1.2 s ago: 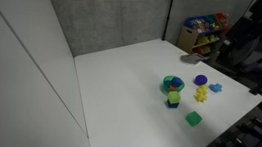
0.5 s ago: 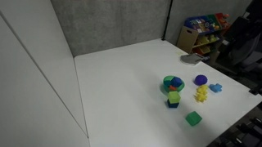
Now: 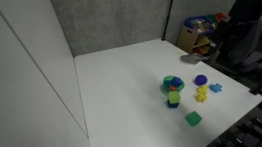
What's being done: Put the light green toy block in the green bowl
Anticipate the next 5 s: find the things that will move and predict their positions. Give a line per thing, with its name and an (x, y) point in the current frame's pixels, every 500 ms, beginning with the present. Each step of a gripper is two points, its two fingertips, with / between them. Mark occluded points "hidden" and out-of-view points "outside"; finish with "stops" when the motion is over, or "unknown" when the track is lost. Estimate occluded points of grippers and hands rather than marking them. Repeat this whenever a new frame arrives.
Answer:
light green block: (174, 97) (174, 97) (174, 97) (174, 97) (174, 97) (174, 97) (174, 97) (172, 91) (171, 80) (168, 80) (168, 80)
gripper: (227, 52)/(212, 54) (209, 62)/(193, 64) (192, 74)/(177, 75) (188, 76)/(174, 77) (187, 79)/(173, 81) (183, 90)/(170, 92) (179, 95)/(169, 97) (175, 92)/(168, 93) (175, 79)/(168, 80) (177, 74)/(167, 74) (179, 74)/(167, 74)

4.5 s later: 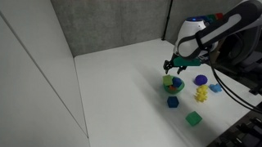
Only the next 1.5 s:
gripper: (178, 74)/(167, 74) (179, 74)/(167, 74) (185, 71)/(173, 73) (196, 72)/(183, 76)

